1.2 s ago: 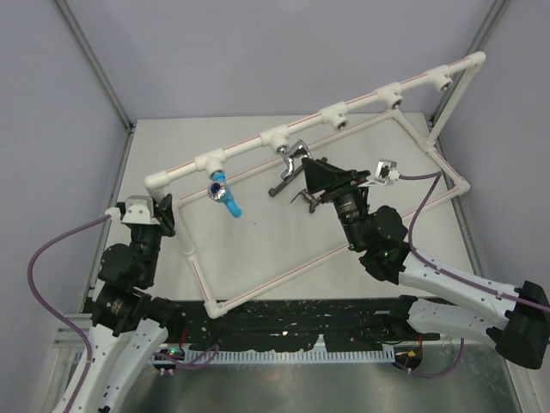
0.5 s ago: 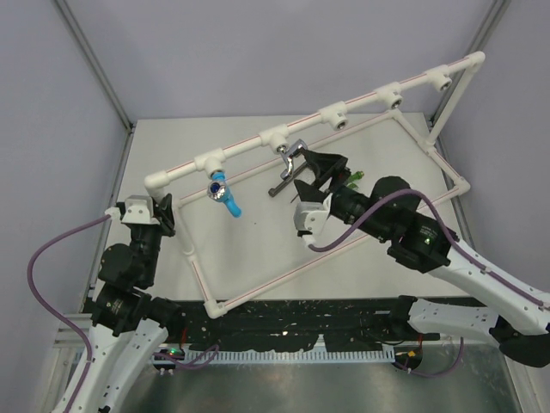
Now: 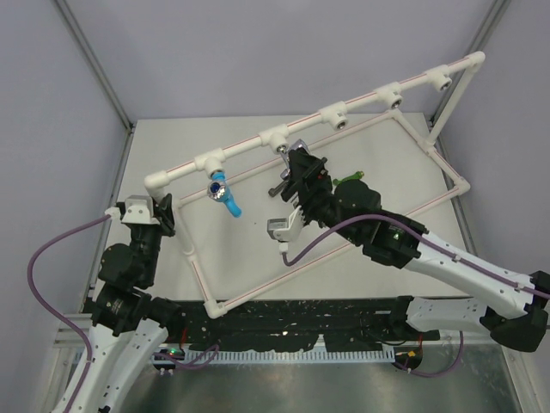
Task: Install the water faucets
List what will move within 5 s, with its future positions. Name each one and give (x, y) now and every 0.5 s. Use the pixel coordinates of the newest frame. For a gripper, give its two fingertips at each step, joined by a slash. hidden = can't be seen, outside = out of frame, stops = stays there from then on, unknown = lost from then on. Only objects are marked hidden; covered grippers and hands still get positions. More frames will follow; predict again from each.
chrome faucet: (292, 158) (291, 161) (288, 167) (286, 168) (286, 167) (285, 167) (283, 169) (281, 165) stops
robot's right gripper: (297, 175)/(289, 153) (286, 159)/(285, 149) (279, 159)/(288, 156) (297, 154)/(310, 157) (300, 167)/(320, 140) (295, 178)/(293, 156) (288, 163)/(287, 157) (294, 148)/(295, 147) (285, 156)/(306, 137) (287, 183)/(292, 158) (285, 169)/(283, 152)

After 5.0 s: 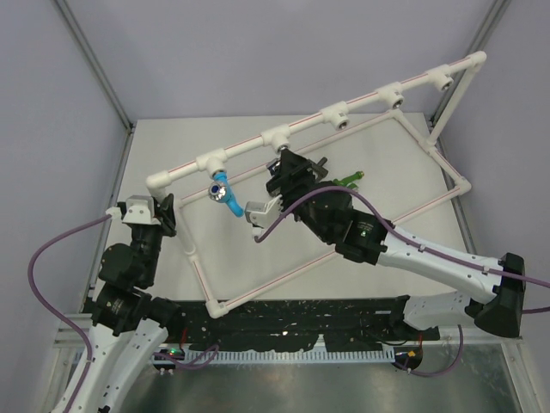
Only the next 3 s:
white pipe frame: (316, 185) (316, 185) (314, 184) (312, 183) (308, 172) (304, 165) (302, 163)
chrome faucet: (281, 164) (280, 164) (280, 162) (280, 159) (265, 143) (254, 132) (251, 130)
blue faucet: (224, 193) (225, 194) (224, 194) (221, 190) (202, 167) (191, 153) (188, 150)
robot's left gripper: (159, 193)/(169, 193) (159, 193)/(168, 193) (157, 193)/(166, 193) (156, 193)/(166, 193) (143, 171)/(153, 170) (116, 156)/(145, 147) (110, 209)/(147, 197)
robot's right gripper: (284, 168)/(283, 152) (282, 164)/(284, 152) (273, 160)/(287, 144) (294, 166)/(320, 148) (349, 191)/(385, 184) (374, 202)/(409, 203) (409, 201)/(446, 208)

